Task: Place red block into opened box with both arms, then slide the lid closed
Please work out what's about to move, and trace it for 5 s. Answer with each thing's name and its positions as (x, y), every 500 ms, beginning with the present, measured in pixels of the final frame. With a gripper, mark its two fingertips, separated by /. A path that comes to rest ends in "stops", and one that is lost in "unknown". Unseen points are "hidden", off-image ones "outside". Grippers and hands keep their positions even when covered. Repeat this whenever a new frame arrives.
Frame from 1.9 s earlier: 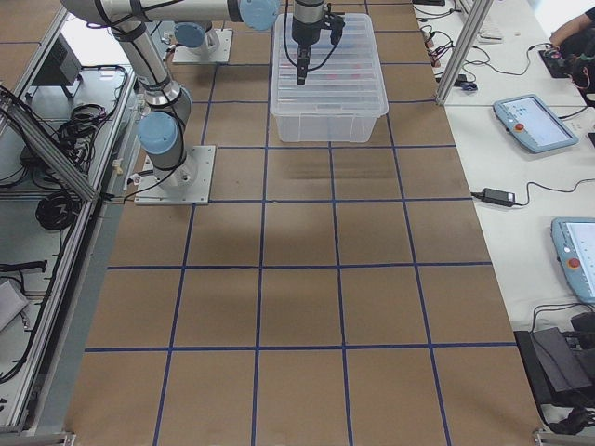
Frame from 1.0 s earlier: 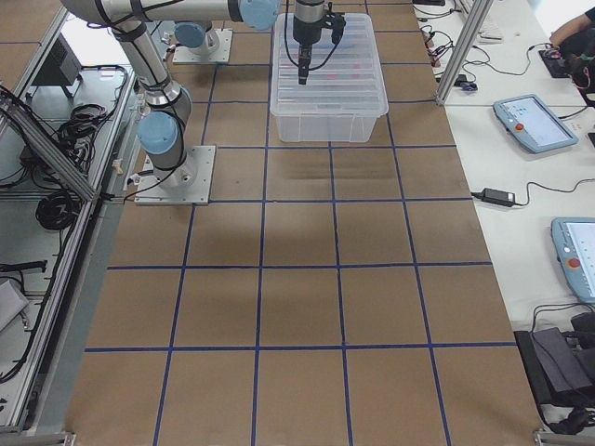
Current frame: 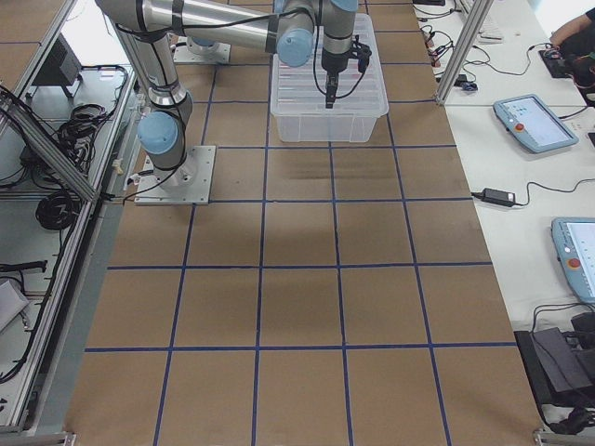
clear plastic lid: (327, 60) (327, 60) (327, 62) (327, 64) (328, 71) (328, 78) (328, 82) (329, 87) (329, 91) stops
robot's left gripper: outside outside/(324, 3) (319, 10)/(321, 18) (315, 19)/(316, 28) (315, 24)/(315, 33) (314, 29)/(314, 34) (318, 25)/(318, 29) (326, 0)/(326, 3) (326, 5)/(326, 9) (317, 27)/(318, 31) (313, 43)/(314, 47)
robot's right gripper: (331, 88)/(329, 107) (334, 103)/(332, 122) (334, 108)/(331, 127) (335, 116)/(332, 135) (336, 125)/(334, 144) (340, 132)/(338, 152) (341, 139)/(339, 159) (340, 146)/(339, 167) stops

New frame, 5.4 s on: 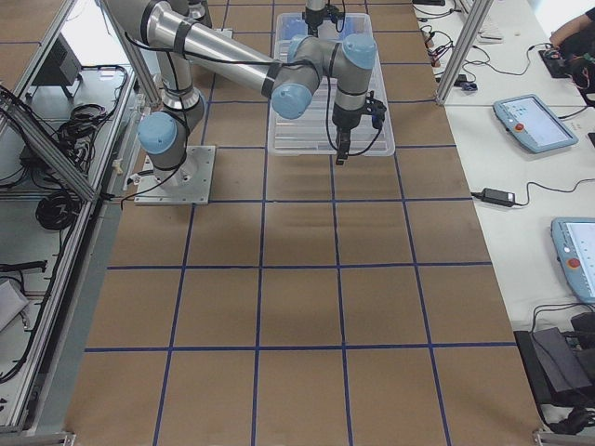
robot's left gripper: (311, 50)/(312, 54) (310, 54)/(311, 58) (311, 54)/(313, 59) (319, 35)/(322, 45) (323, 3)/(326, 13) outside outside outside outside stops
robot's right gripper: (340, 144)/(340, 164) (331, 126)/(328, 147) (326, 96)/(322, 117) (322, 77)/(319, 97) (319, 72)/(315, 91) (316, 66)/(313, 84) stops

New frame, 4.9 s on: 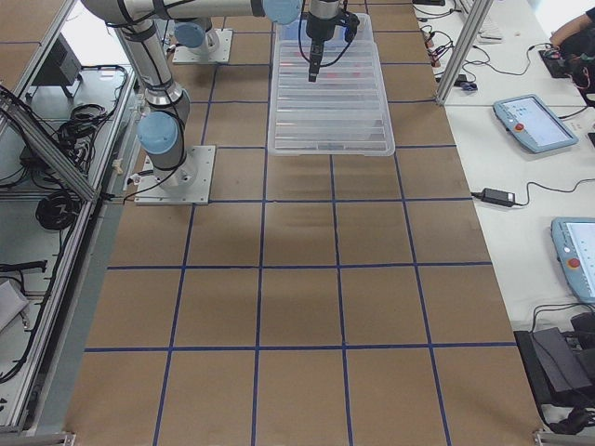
clear plastic lid: (329, 94) (329, 94) (329, 94) (329, 94) (329, 94) (329, 94) (329, 94) (329, 93) (329, 86) (328, 78) (328, 72)
robot's right gripper: (315, 63)/(312, 81) (315, 63)/(312, 81) (315, 63)/(312, 81) (315, 64)/(313, 82) (322, 99)/(320, 118) (331, 145)/(330, 168) (330, 163)/(330, 185) (330, 160)/(330, 183) (330, 157)/(330, 179) (332, 142)/(331, 163) (332, 130)/(330, 149)

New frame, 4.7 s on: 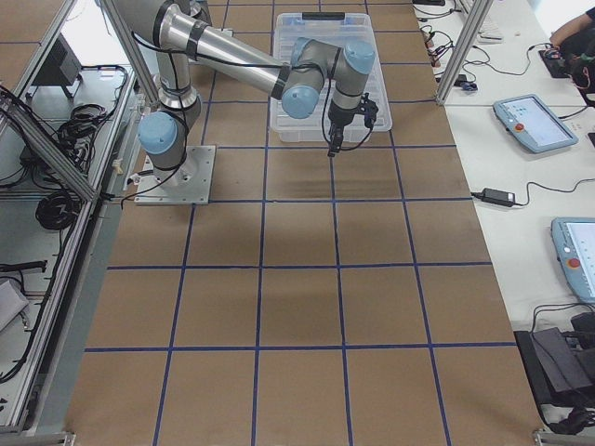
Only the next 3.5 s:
clear plastic lid: (328, 74) (328, 70) (328, 65) (327, 61) stops
robot's right gripper: (332, 137)/(331, 156) (332, 126)/(330, 145) (332, 121)/(330, 140) (331, 120)/(329, 138) (332, 119)/(330, 137) (334, 101)/(333, 120) (319, 71)/(318, 90) (313, 65)/(313, 84)

